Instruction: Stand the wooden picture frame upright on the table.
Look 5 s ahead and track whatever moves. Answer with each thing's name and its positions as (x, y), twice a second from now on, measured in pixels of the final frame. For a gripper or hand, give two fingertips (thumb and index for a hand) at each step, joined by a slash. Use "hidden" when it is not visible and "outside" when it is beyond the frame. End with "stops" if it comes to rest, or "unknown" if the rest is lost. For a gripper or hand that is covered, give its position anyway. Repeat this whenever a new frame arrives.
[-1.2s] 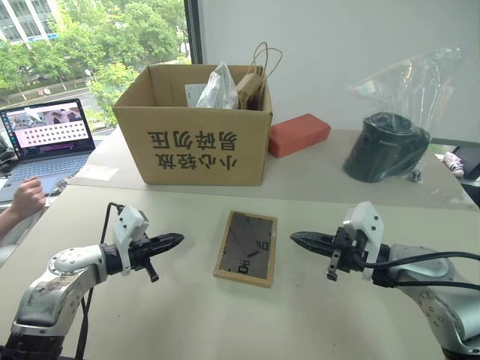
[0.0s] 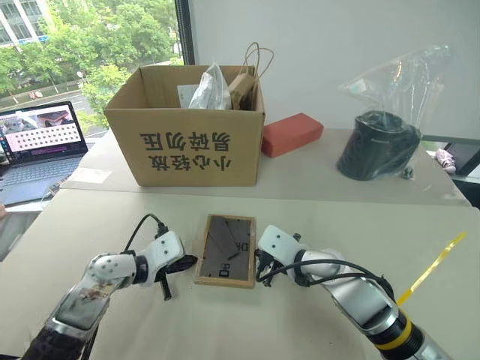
wooden picture frame: (227, 250) (228, 250) (232, 250) (233, 251) (232, 252) (232, 251) (234, 252) (236, 254) (240, 259) (238, 257) (236, 256)
left gripper: (197, 258)/(197, 260) (195, 245)/(194, 257) (207, 232)/(203, 260) (219, 241)/(213, 265) (220, 253)/(214, 269) (220, 253)/(213, 266) (222, 254)/(215, 267) (224, 255)/(217, 269) (228, 260)/(220, 273) (226, 259)/(219, 273) (224, 254)/(215, 275)
right gripper: (254, 254)/(256, 251) (256, 259)/(257, 256) (260, 259)/(261, 257) (260, 260)/(262, 258) (263, 254)/(264, 251) (260, 221)/(266, 213) (225, 239)/(233, 225) (212, 259)/(218, 243) (237, 250)/(245, 229) (291, 265)/(289, 229) (273, 260)/(275, 245)
human hand: (2, 205)/(5, 210) (3, 196)/(8, 201) (7, 190)/(14, 195) (8, 190)/(15, 196) (3, 188)/(10, 195) (4, 192)/(12, 197) (8, 190)/(15, 195) (10, 189)/(17, 195) (6, 195)/(14, 200) stops

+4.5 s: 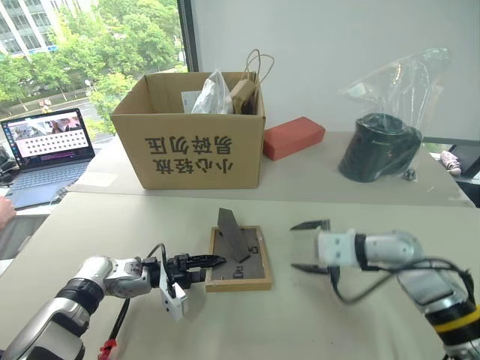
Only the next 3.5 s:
wooden picture frame: (238, 257) (236, 256) (233, 254) (239, 230) (251, 206) (254, 219) (256, 219) (258, 218)
left gripper: (226, 259)/(219, 273) (224, 254)/(215, 275) (221, 249)/(211, 277) (203, 242)/(203, 272) (185, 242)/(203, 268) (178, 240)/(201, 261) (162, 241)/(187, 254) (145, 241)/(174, 247)
right gripper: (291, 265)/(289, 229) (273, 260)/(275, 245) (256, 255)/(261, 261) (255, 234)/(262, 237) (265, 214)/(272, 200) (273, 221)/(281, 210) (289, 226)/(304, 215) (306, 232)/(328, 220)
human hand: (4, 197)/(11, 202) (4, 197)/(11, 202) (4, 197)/(11, 202) (3, 192)/(11, 197) (4, 187)/(11, 194) (2, 192)/(8, 198) (4, 190)/(11, 196) (5, 187)/(13, 193)

